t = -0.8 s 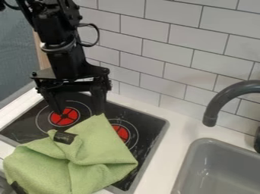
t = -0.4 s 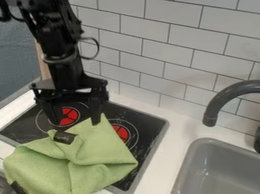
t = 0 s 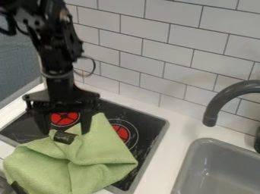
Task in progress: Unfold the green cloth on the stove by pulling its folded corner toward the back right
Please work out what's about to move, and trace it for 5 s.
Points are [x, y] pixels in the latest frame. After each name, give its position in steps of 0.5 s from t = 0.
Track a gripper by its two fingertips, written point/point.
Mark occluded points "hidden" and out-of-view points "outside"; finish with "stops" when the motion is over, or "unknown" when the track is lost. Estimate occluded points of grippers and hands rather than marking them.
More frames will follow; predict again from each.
green cloth: [72, 159] [72, 159] [72, 160] [72, 160] [73, 159] [74, 157] [79, 154] [84, 152] [89, 150] [91, 150] [92, 150]
black robot gripper: [45, 134]/[85, 134] [56, 141]/[85, 141] [67, 147]/[85, 147] [71, 145]/[81, 146] [73, 140]/[84, 139] [88, 118]/[98, 116] [115, 113]/[124, 111] [142, 109]/[150, 107] [163, 109]/[171, 107] [156, 108]/[174, 106] [148, 100]/[181, 98]

